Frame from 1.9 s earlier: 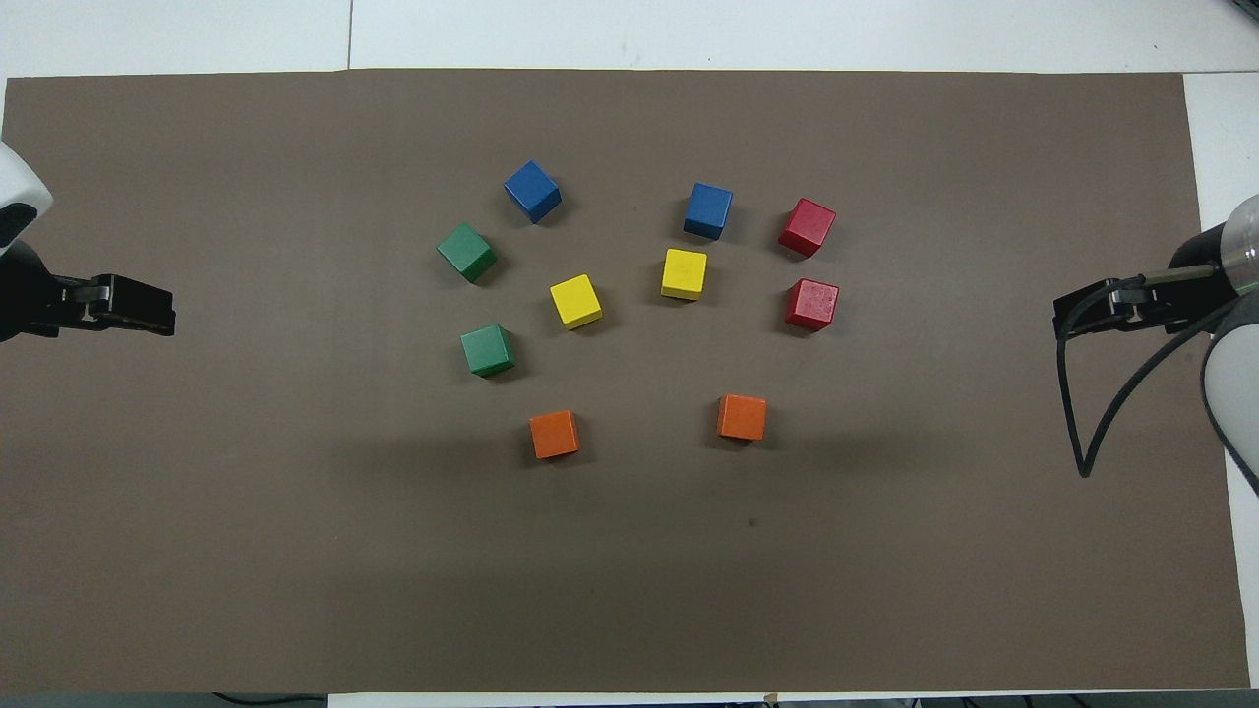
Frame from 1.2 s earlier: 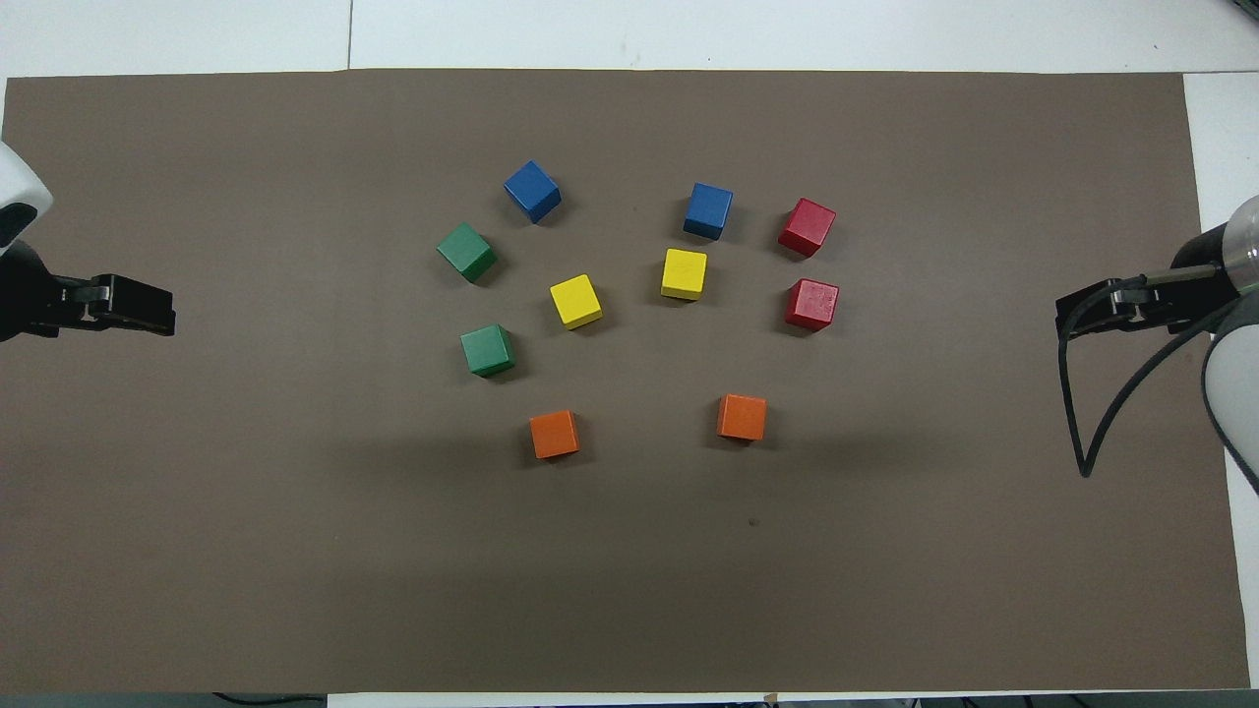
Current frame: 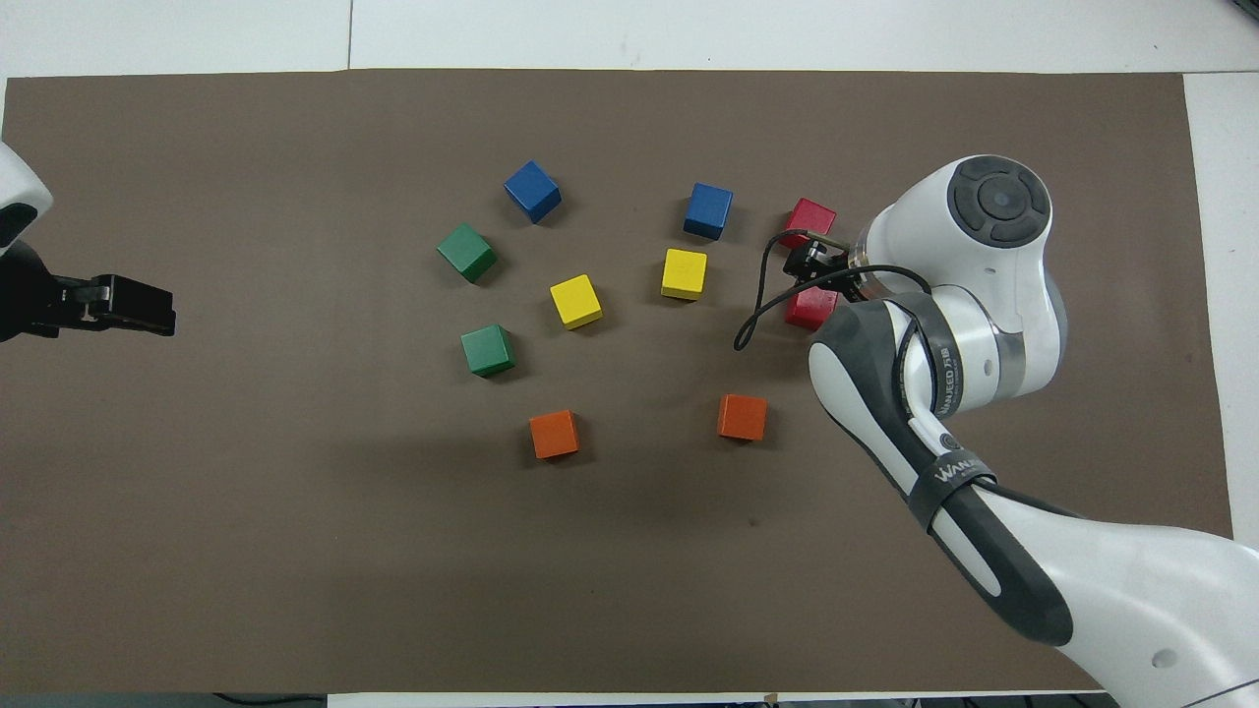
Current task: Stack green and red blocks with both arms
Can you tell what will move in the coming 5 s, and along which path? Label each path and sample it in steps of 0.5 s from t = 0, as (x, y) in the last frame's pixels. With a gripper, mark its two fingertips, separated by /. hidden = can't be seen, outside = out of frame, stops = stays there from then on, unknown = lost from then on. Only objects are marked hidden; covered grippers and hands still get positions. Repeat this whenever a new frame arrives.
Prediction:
red block: (812, 303) (812, 303) (812, 303) (812, 303) (983, 299) (1037, 310) (1025, 323) stops
robot's left gripper: (161, 320)/(52, 323) (161, 321)/(52, 323) (161, 321)/(52, 323) (161, 321)/(52, 323) (161, 321)/(52, 323) (170, 316)/(60, 322) (377, 298)/(289, 322) (497, 305)/(424, 327) (532, 321)/(467, 345) (526, 318)/(462, 343) (512, 314)/(447, 338)
robot's right gripper: (869, 312)/(803, 281) (847, 317)/(784, 288) (838, 316)/(782, 289) (826, 311)/(790, 295) (986, 295)/(943, 289) (1073, 321)/(1032, 323) (1044, 321)/(1005, 324) (1063, 305)/(995, 312) (986, 243)/(908, 230) (871, 233)/(805, 206) (851, 225)/(788, 198)

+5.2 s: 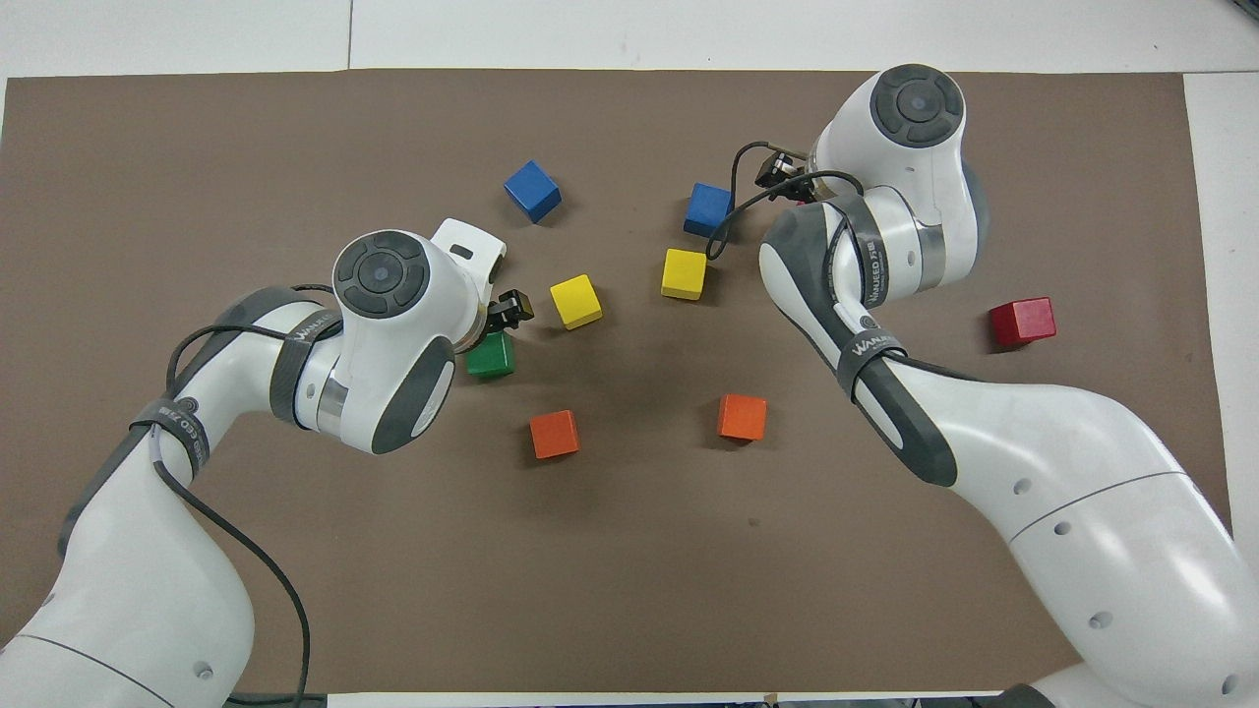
red block: hidden (807, 226) (829, 226) (970, 235) (1031, 286) (1042, 314) stops
green block: (488, 350) (483, 353) (399, 334) (222, 292) (250, 300) (264, 307) stops
green block: hidden (466, 252) (466, 252) (466, 252) (466, 252) (466, 252) (466, 252) (466, 252) (458, 253) (365, 258) (219, 271)
robot's left gripper: (509, 317)/(444, 341) (512, 329)/(452, 351) (411, 315)/(369, 324) (248, 280)/(205, 282) (283, 297)/(243, 299) (288, 265)/(214, 272) (450, 188)/(388, 230) (481, 200)/(427, 242) (496, 234)/(449, 273) (402, 242)/(363, 260) (231, 272)/(185, 274)
robot's right gripper: (839, 221)/(777, 193) (825, 225)/(779, 204) (822, 230)/(787, 215) (991, 223)/(946, 222) (1054, 289)/(1012, 296) (1056, 296)/(1015, 304) (1063, 296)/(1014, 306) (1082, 289)/(1009, 304) (1148, 280)/(1058, 295) (1166, 308)/(1067, 322) (1167, 321)/(1067, 333)

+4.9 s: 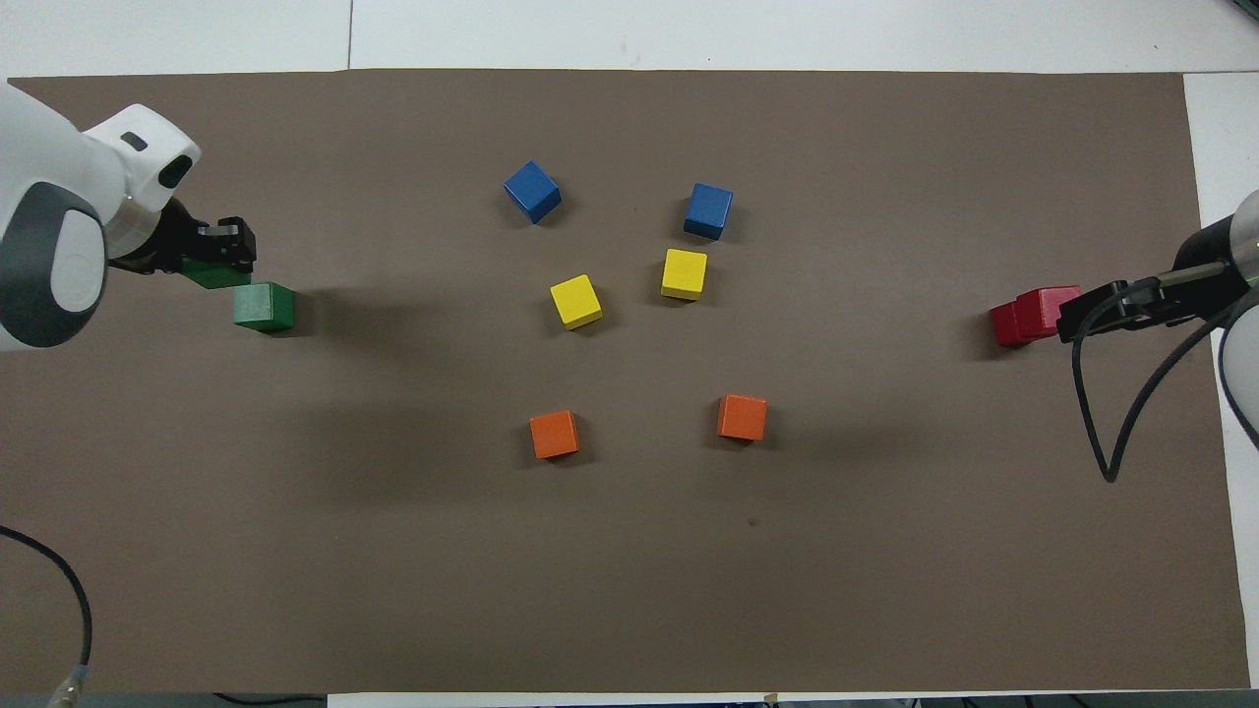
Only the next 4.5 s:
green block: (214, 264) (228, 283) (238, 293) stops
robot's left gripper: (238, 262)/(192, 267) (261, 285)/(217, 285) (259, 296)/(216, 297) (265, 301)/(195, 302) (177, 308)/(82, 310) (154, 327)/(53, 329) (148, 290)/(45, 291) (157, 299)/(54, 298) (157, 286)/(50, 290) (159, 282)/(53, 286)

